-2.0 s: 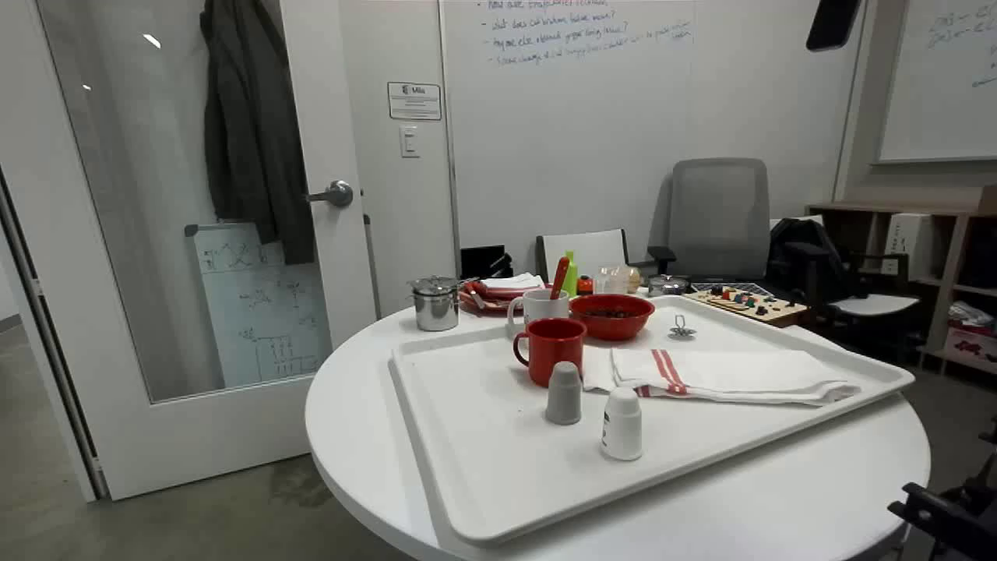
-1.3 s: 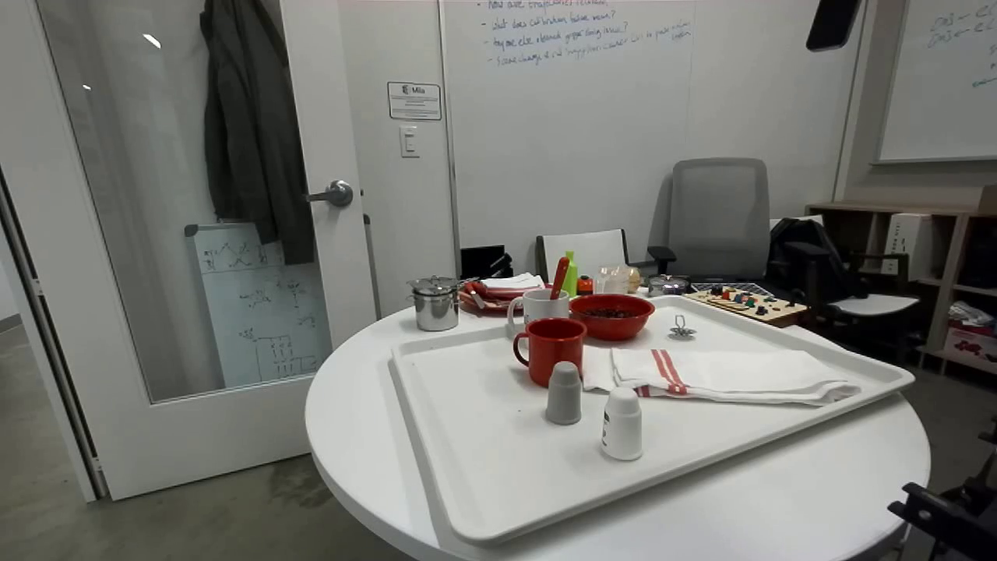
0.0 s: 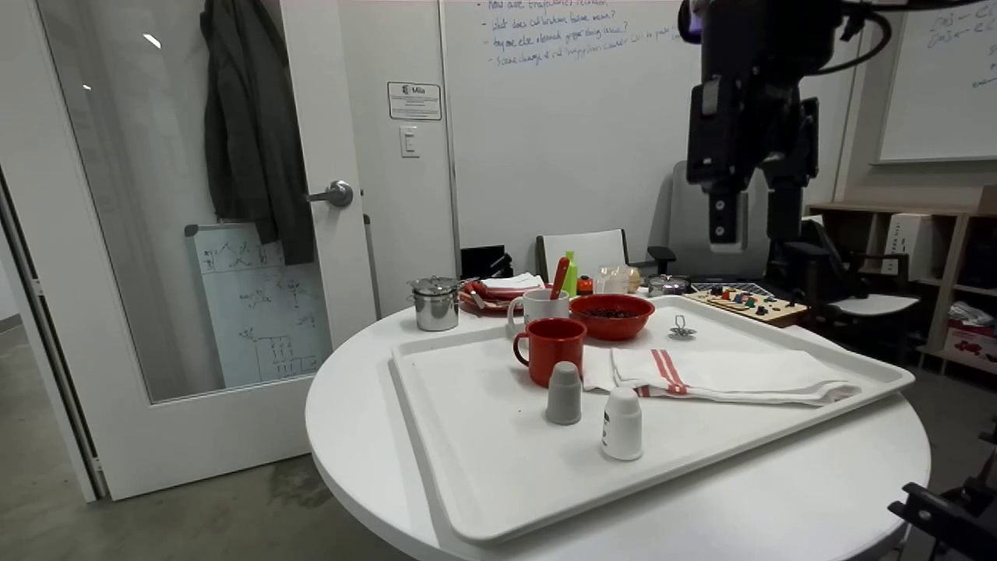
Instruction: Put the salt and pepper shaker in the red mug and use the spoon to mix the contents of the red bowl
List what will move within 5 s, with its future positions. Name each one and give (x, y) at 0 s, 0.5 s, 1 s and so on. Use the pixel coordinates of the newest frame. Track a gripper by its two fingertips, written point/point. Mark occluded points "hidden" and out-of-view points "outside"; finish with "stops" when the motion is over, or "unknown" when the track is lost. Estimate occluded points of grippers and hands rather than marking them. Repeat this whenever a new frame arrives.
white salt shaker: (622, 424) (622, 424) (622, 424) (622, 424) (622, 424) (622, 424) (622, 424) (622, 424) (620, 407) (617, 366) (614, 324)
gripper: (780, 238)/(728, 252) (761, 293)/(717, 321) (758, 295)/(713, 323) (727, 323)/(680, 354) (680, 333)/(636, 369) (634, 322)/(593, 354) (630, 352)/(588, 383) (640, 397)/(597, 429) (638, 415)/(617, 431) (639, 404)/(618, 419) (629, 314)/(607, 327)

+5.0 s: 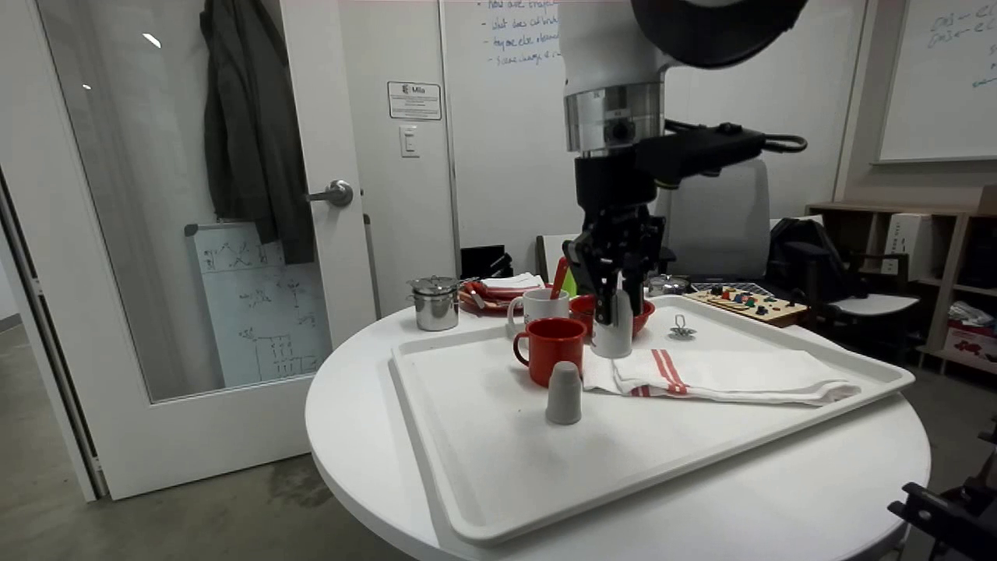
white salt shaker: (614, 324) (590, 274) (575, 253) (570, 273) (565, 302) (565, 322) (556, 348) stops
gripper: (629, 314)/(607, 327) (595, 250)/(573, 258) (592, 240)/(571, 247) (584, 265)/(563, 273) (581, 304)/(561, 314) (580, 325)/(560, 335) (591, 317)/(552, 337) (580, 273)/(534, 294) (585, 219)/(538, 236) (613, 196)/(568, 213) (607, 220)/(561, 234)

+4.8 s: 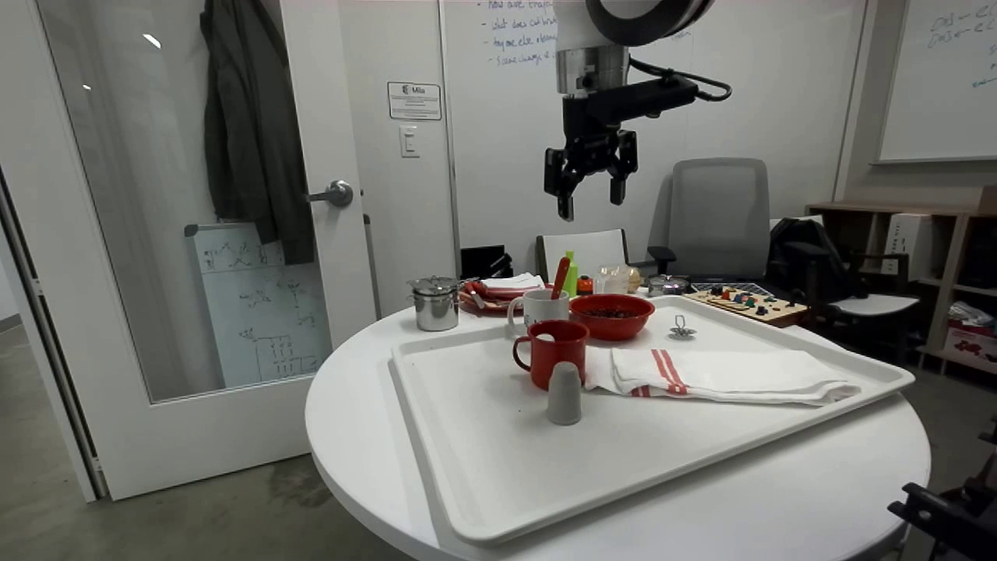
gripper: (613, 205)/(568, 220) (603, 240)/(556, 252) (609, 243)/(562, 253) (615, 252)/(569, 264) (617, 274)/(570, 288) (605, 261)/(559, 274) (591, 254)/(548, 266) (573, 263)/(551, 269) (568, 266)/(555, 270) (577, 260)/(540, 269) (585, 264)/(539, 275)

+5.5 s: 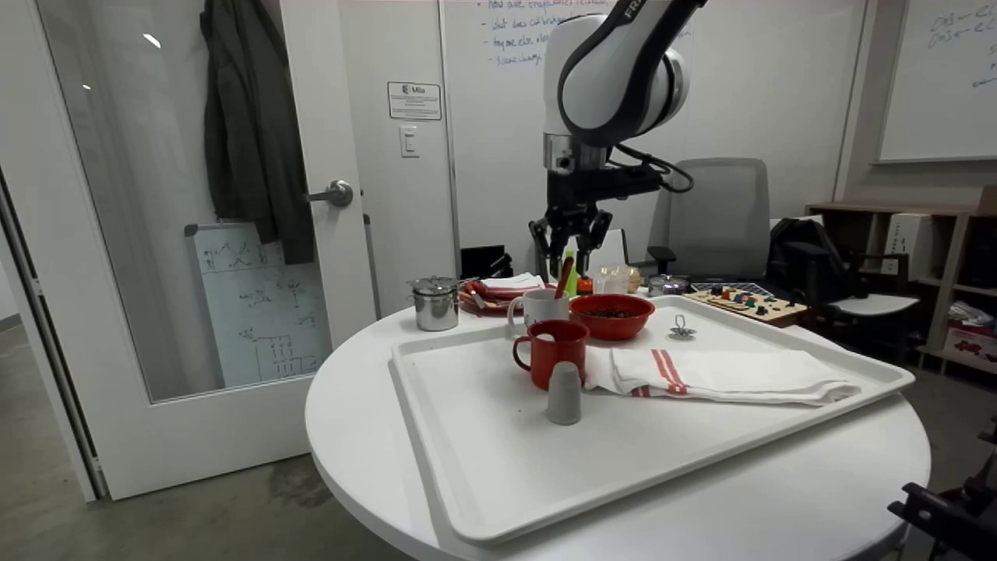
red-handled spoon: (558, 291) (558, 289) (556, 264) (569, 227) (595, 211) (622, 254) (622, 284) (609, 292) (608, 292) (632, 294) (617, 301)
gripper: (579, 274)/(556, 279) (570, 273)/(560, 276) (566, 251)/(556, 253) (580, 178)/(569, 180) (610, 181)/(600, 184) (632, 225)/(622, 228) (637, 272)/(627, 276) (614, 273)/(604, 277) (619, 271)/(609, 275) (645, 274)/(635, 277) (629, 287)/(619, 291)

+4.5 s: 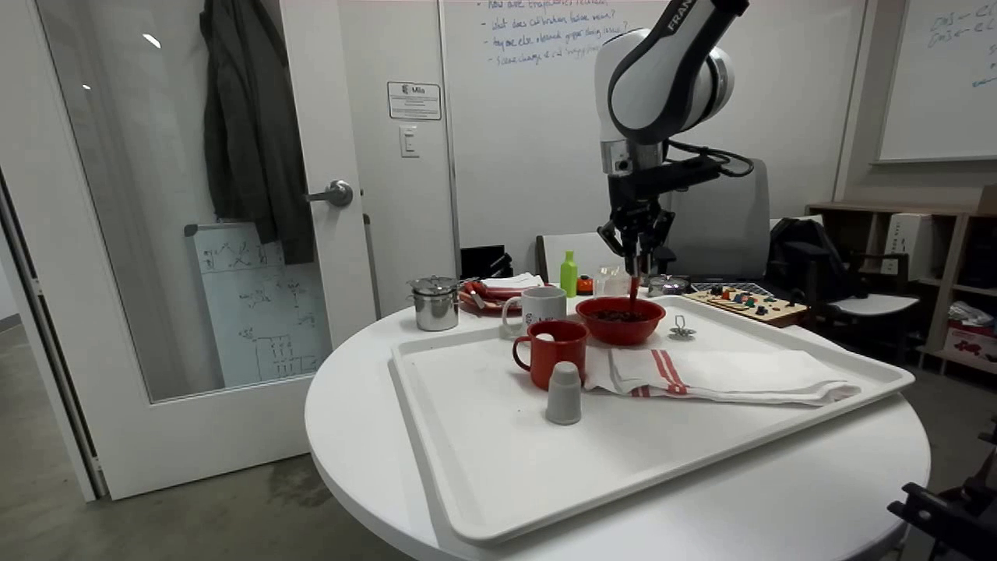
red-handled spoon: (632, 293) (619, 301) (588, 288) (599, 266) (612, 266) (626, 282) (625, 288) (616, 288) (608, 288) (600, 287) (592, 286)
red bowl: (620, 321) (613, 322) (600, 320) stops
gripper: (644, 273)/(634, 276) (632, 287)/(622, 290) (598, 270)/(588, 273) (612, 245)/(602, 249) (625, 242)/(616, 246) (638, 264)/(628, 267) (636, 271)/(626, 275) (616, 270)/(607, 274) (623, 269)/(613, 273) (632, 267)/(622, 271) (603, 268)/(594, 272)

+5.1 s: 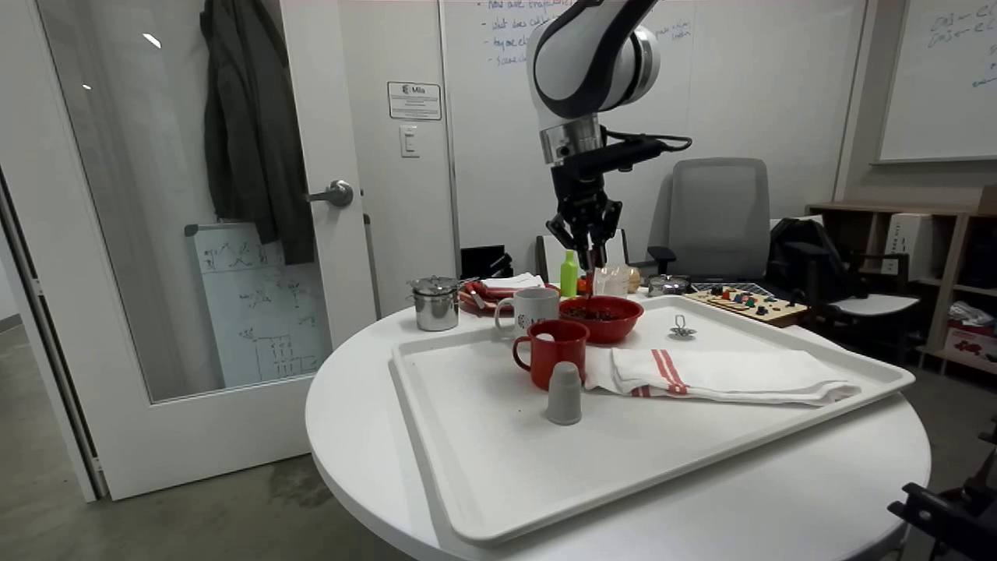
red-handled spoon: (590, 285) (598, 285) (599, 279) (604, 290) (606, 295) (589, 293) (591, 291) (618, 291) (612, 283) (607, 267) (598, 248)
gripper: (600, 268)/(590, 272) (611, 264)/(601, 268) (610, 257)/(601, 260) (617, 271)/(608, 274) (619, 276)/(610, 280) (594, 276)/(584, 279) (606, 269)/(597, 273) (632, 270)/(623, 274) (624, 263)/(615, 266) (622, 245)/(612, 248) (610, 224)/(600, 227)

